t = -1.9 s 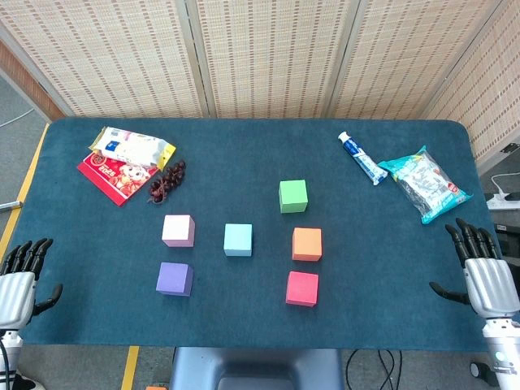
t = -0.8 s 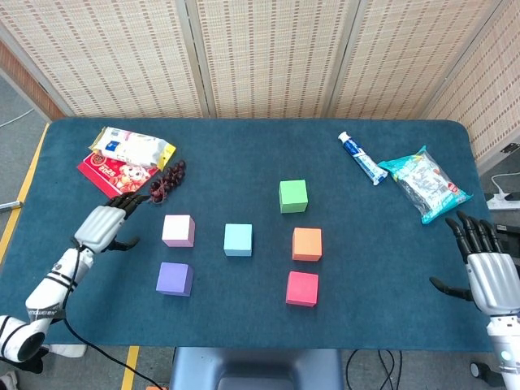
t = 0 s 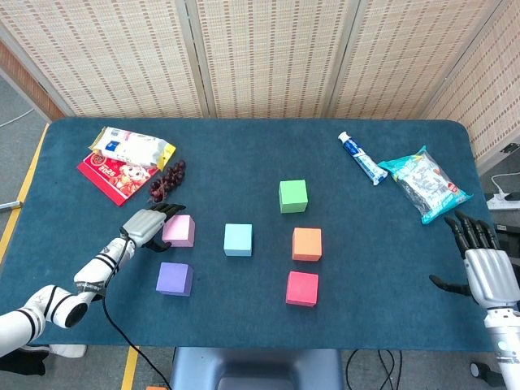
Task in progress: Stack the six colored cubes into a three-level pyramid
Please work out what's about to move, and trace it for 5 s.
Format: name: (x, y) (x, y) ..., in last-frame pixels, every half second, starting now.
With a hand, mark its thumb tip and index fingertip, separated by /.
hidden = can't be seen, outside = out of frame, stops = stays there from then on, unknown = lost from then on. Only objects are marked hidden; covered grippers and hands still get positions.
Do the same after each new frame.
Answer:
pink cube: (179, 231) (192, 236) (203, 237) (212, 239) stops
left robot hand: (171, 244)/(185, 207) (185, 249)/(198, 219) (197, 250)/(211, 221) (206, 252)/(221, 222) (210, 253)/(225, 223) (212, 253)/(226, 223) (211, 255)/(229, 219) (192, 244)/(210, 204) (171, 240)/(186, 198) (157, 239)/(169, 195) (153, 237)/(163, 193)
right robot hand: (430, 276)/(445, 218) (428, 276)/(442, 217) (434, 275)/(450, 216) (439, 275)/(456, 216) (442, 276)/(460, 217) (444, 277)/(462, 218) (444, 276)/(462, 217) (404, 271)/(408, 212) (353, 266)/(349, 217) (317, 261)/(312, 225) (309, 257)/(305, 225)

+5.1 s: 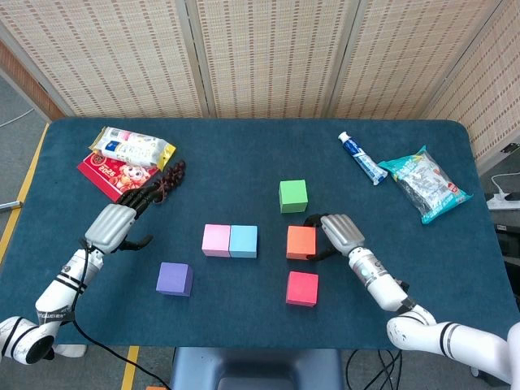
orange cube: (301, 243) (281, 241) (272, 241) stops
left robot hand: (152, 236)/(162, 193) (149, 236)/(159, 192) (148, 236)/(157, 192) (149, 236)/(158, 192) (148, 237)/(158, 193) (149, 237)/(158, 193) (149, 236)/(158, 193) (148, 237)/(158, 193) (147, 236)/(157, 192) (141, 240)/(151, 194) (136, 238)/(142, 193)
right robot hand: (307, 257)/(304, 225) (288, 253)/(284, 223) (279, 253)/(275, 223) (277, 253)/(273, 223) (275, 254)/(271, 223) (277, 254)/(273, 223) (275, 254)/(271, 223) (275, 256)/(269, 224) (279, 262)/(266, 210) (300, 241)/(281, 191) (292, 241)/(275, 193)

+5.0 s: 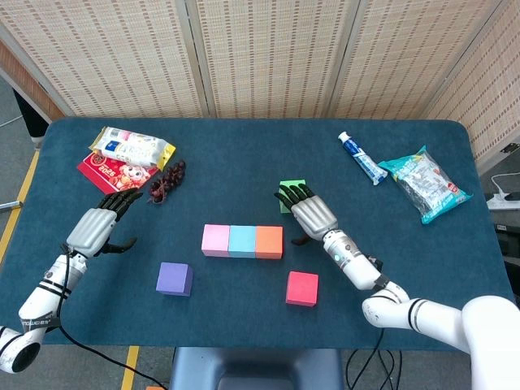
purple cube: (175, 279) (175, 279) (175, 279) (175, 279) (175, 279) (174, 278) (176, 269) (197, 236) (216, 227) (225, 231) (227, 232)
left robot hand: (136, 238)/(142, 193) (132, 239)/(139, 193) (123, 245)/(130, 200) (140, 278)/(153, 234) (154, 294)/(170, 252) (164, 293)/(179, 257) (170, 284)/(182, 252) (192, 249)/(205, 217) (211, 240)/(224, 209) (221, 243)/(233, 213) (224, 244)/(235, 214)
right robot hand: (292, 241)/(275, 193) (282, 240)/(262, 193) (291, 237)/(273, 189) (343, 227)/(338, 172) (373, 228)/(376, 170) (378, 231)/(382, 173) (382, 232)/(386, 173) (388, 232)/(396, 172) (396, 233)/(404, 174) stops

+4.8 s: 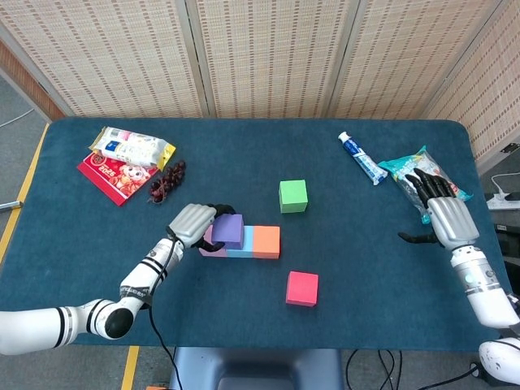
green cube: (293, 197) (293, 197) (293, 197) (293, 197) (293, 197) (293, 197) (293, 197) (293, 197) (293, 197) (292, 200) (293, 211)
left robot hand: (224, 244)/(236, 213) (223, 245)/(234, 214) (221, 245)/(232, 214) (221, 245)/(234, 211) (221, 247)/(236, 208) (201, 240)/(214, 196) (155, 230)/(161, 184) (132, 237)/(133, 190) (131, 241)/(130, 193) (125, 243)/(123, 195) (120, 250)/(120, 204)
right robot hand: (399, 234)/(406, 175) (398, 234)/(405, 175) (398, 234)/(405, 175) (399, 233)/(406, 175) (399, 234)/(406, 176) (381, 231)/(384, 174) (341, 221)/(335, 170) (313, 214)/(306, 172) (303, 210)/(298, 176) (296, 213)/(293, 181) (296, 225)/(295, 191)

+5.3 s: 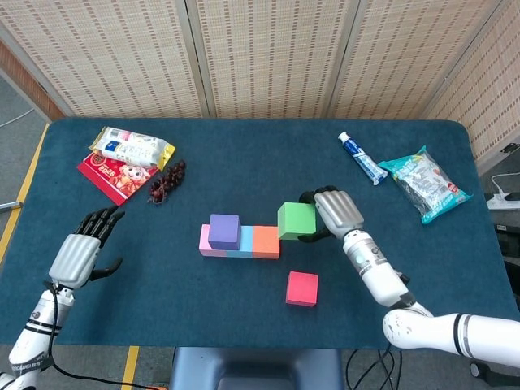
green cube: (297, 221) (279, 228) (267, 229) (261, 231) (257, 233) (256, 233) stops
left robot hand: (121, 258)/(124, 212) (118, 263)/(120, 215) (117, 264)/(118, 216) (116, 264)/(117, 217) (115, 264)/(115, 217) stops
right robot hand: (299, 237)/(300, 201) (281, 245)/(282, 209) (268, 245)/(269, 210) (262, 247)/(263, 212) (259, 248)/(260, 214) (258, 249)/(259, 214) (258, 249)/(258, 214) (256, 249)/(257, 214) stops

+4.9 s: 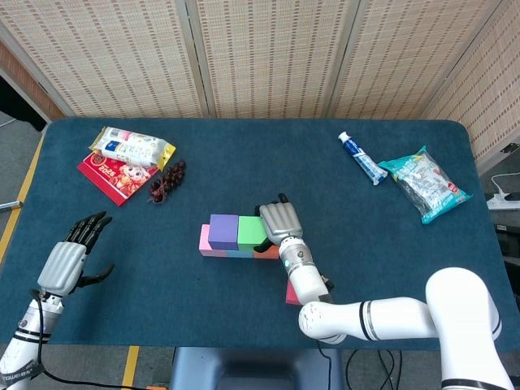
red cube: (302, 288) (302, 288) (302, 288) (302, 288) (302, 288) (302, 288) (302, 288) (304, 281) (301, 260) (266, 235) (249, 224)
left robot hand: (113, 264)/(112, 217) (113, 264)/(112, 217) (116, 263)/(116, 216) (122, 261)/(123, 213) (122, 259)/(121, 212) (123, 260)/(122, 213) (119, 259)/(116, 212) (117, 260)/(114, 213) (118, 261)/(116, 214) (121, 264)/(122, 217) (123, 266)/(123, 219)
right robot hand: (254, 249)/(255, 214) (256, 250)/(252, 202) (267, 249)/(262, 194) (292, 238)/(289, 180) (330, 278)/(315, 225) (329, 312)/(312, 259) (315, 308)/(303, 261) (312, 298)/(305, 258) (309, 278)/(303, 241) (277, 251)/(265, 213) (259, 239)/(248, 202)

